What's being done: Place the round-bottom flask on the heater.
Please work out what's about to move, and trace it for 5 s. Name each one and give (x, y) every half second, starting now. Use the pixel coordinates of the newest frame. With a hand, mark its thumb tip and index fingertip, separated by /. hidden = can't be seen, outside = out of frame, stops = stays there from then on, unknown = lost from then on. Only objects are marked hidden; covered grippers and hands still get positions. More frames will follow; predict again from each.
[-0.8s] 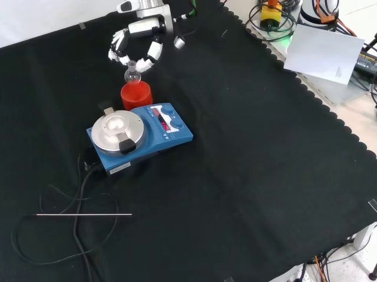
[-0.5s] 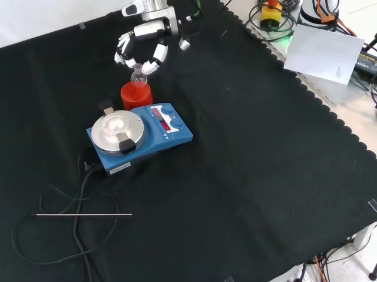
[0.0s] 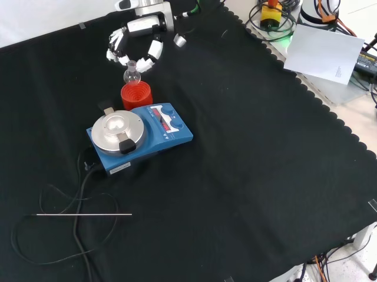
clear round-bottom flask: (132, 74) (141, 85) (142, 93) (143, 101) (144, 109) (125, 113) (120, 120) (106, 116) (104, 115) (107, 116) (109, 117)
white five-fingered robot hand: (138, 69)/(128, 63) (148, 78)/(136, 73) (150, 85)/(137, 81) (151, 93)/(138, 89) (152, 100)/(138, 97) (133, 105)/(120, 102) (128, 112)/(115, 109) (114, 109)/(101, 106) (110, 107)/(98, 104) (112, 108)/(101, 105) (112, 108)/(102, 104)

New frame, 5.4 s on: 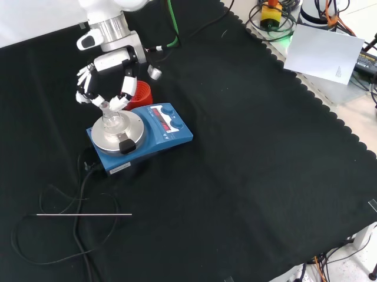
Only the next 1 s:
white five-fingered robot hand: (112, 107)/(103, 104) (115, 109)/(99, 106) (116, 110)/(87, 106)

